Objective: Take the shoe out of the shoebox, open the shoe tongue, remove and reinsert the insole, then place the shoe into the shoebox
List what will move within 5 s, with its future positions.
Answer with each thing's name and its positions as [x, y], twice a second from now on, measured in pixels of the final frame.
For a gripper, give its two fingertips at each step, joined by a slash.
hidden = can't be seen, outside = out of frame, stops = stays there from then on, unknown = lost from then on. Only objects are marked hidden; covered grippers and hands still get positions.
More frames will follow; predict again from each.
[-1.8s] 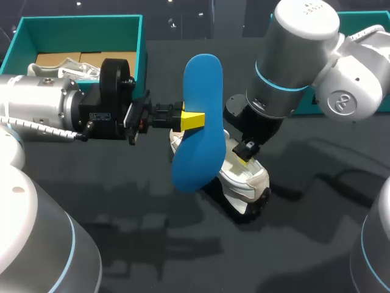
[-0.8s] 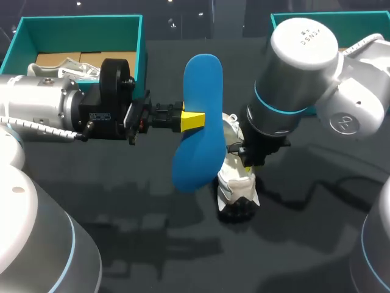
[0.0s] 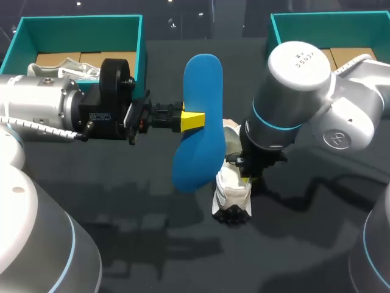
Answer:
black and blue insole: [200, 125] [200, 125] [200, 123] [199, 118] [196, 105] [198, 101] [192, 106] [193, 109] [200, 109] [209, 105] [217, 102]
robot's left gripper: [204, 118]/[204, 119] [204, 118]/[204, 119] [204, 118]/[204, 119] [201, 115]/[201, 117] [197, 106]/[197, 109] [205, 104]/[205, 106] [199, 112]/[199, 114] [200, 117]/[200, 119] [206, 118]/[206, 119] [214, 113]/[214, 115] [223, 111]/[223, 112]
robot's right gripper: [244, 181]/[246, 181] [233, 174]/[254, 175] [238, 161]/[269, 162] [238, 147]/[268, 154] [249, 126]/[276, 140] [254, 122]/[279, 138] [252, 97]/[269, 121] [245, 89]/[258, 115] [234, 87]/[246, 113] [226, 90]/[233, 109] [223, 95]/[226, 109]

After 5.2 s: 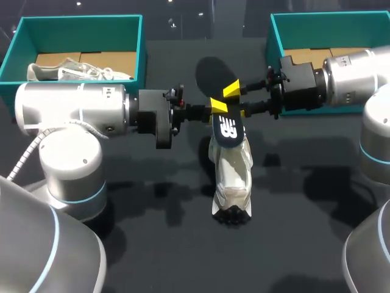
black and blue insole: [220, 102] [222, 102] [224, 101] [226, 103] [228, 109] stops
robot's left gripper: [226, 111]/[226, 112] [228, 111]/[228, 112] [229, 111]/[229, 112] [227, 107]/[226, 114] [203, 90]/[193, 116] [196, 83]/[185, 110] [208, 57]/[186, 85] [233, 46]/[203, 72] [245, 58]/[208, 73] [248, 58]/[209, 67] [254, 51]/[215, 60]
robot's right gripper: [223, 96]/[226, 109] [220, 98]/[222, 109] [217, 100]/[218, 105] [219, 104]/[219, 105] [224, 111]/[224, 112] stops

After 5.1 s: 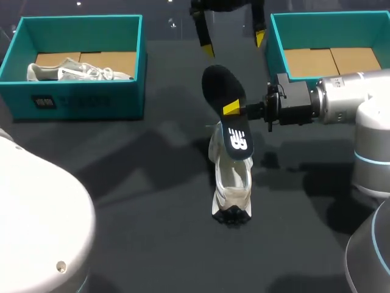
black and blue insole: [228, 112] [228, 112] [228, 112] [228, 112] [227, 110] [225, 106] [221, 107] [217, 108] [214, 109] [209, 110] [203, 112]
robot's left gripper: [254, 47]/[215, 57] [232, 48]/[195, 65] [206, 58]/[176, 81] [188, 62]/[170, 92] [184, 66]/[175, 97] [189, 76]/[187, 107] [202, 82]/[202, 108] [211, 91]/[211, 104] [216, 94]/[216, 104] [218, 99]/[218, 101] [217, 99]/[217, 100]
robot's right gripper: [223, 113]/[223, 114] [223, 113]/[223, 114] [223, 113]/[223, 114] [223, 113]/[223, 114] [223, 112]/[223, 114] [218, 106]/[218, 108] [213, 107]/[213, 109] [210, 109]/[210, 111] [207, 109]/[207, 111] [206, 110]/[206, 111] [208, 105]/[209, 115]

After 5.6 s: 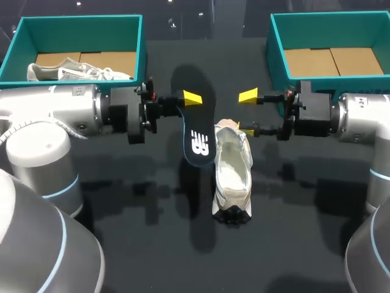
black and blue insole: [196, 114] [190, 119] [187, 125] [183, 126] [197, 145] [205, 165] [206, 165] [213, 176] [218, 177] [222, 181] [223, 182]
robot's left gripper: [201, 103]/[201, 105] [196, 107]/[196, 109] [194, 115]/[194, 118] [190, 117]/[190, 120] [206, 140]/[205, 142] [213, 162]/[212, 165] [213, 162]/[213, 165] [219, 173]/[219, 175] [225, 174]/[224, 177] [229, 179]/[229, 181] [231, 181]/[230, 183]
robot's right gripper: [238, 100]/[237, 125] [243, 100]/[242, 123] [264, 109]/[266, 116] [272, 117]/[274, 119] [277, 137]/[281, 128] [270, 163]/[278, 150] [264, 167]/[273, 153] [263, 189]/[266, 163] [262, 196]/[266, 168] [256, 204]/[259, 175] [250, 203]/[254, 175]

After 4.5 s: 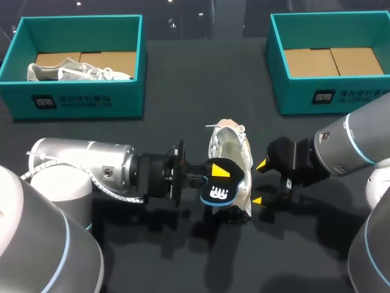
black and blue insole: [222, 181] [223, 182] [227, 181] [229, 178] [230, 180] [232, 181] [233, 181] [233, 180] [233, 177] stops
robot's left gripper: [229, 179]/[229, 181] [231, 181]/[230, 183] [233, 181]/[233, 183] [236, 180]/[236, 182] [237, 182]/[237, 184] [239, 183]/[238, 186] [241, 184]/[240, 186] [242, 186]/[241, 188] [242, 182]/[242, 185] [242, 178]/[242, 180] [242, 179]/[242, 181]

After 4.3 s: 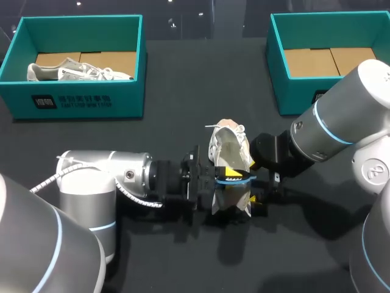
black and blue insole: [233, 175] [234, 176] [234, 176] [233, 172] [232, 168] [232, 165] [233, 172] [233, 169] [229, 162] [230, 161] [231, 165]
robot's left gripper: [242, 179]/[241, 181] [242, 178]/[242, 180] [241, 179]/[241, 181] [237, 175]/[237, 177] [234, 170]/[234, 172] [236, 168]/[236, 171] [241, 169]/[240, 179] [241, 174]/[240, 177] [234, 170]/[233, 172] [235, 168]/[235, 171] [240, 170]/[238, 181]

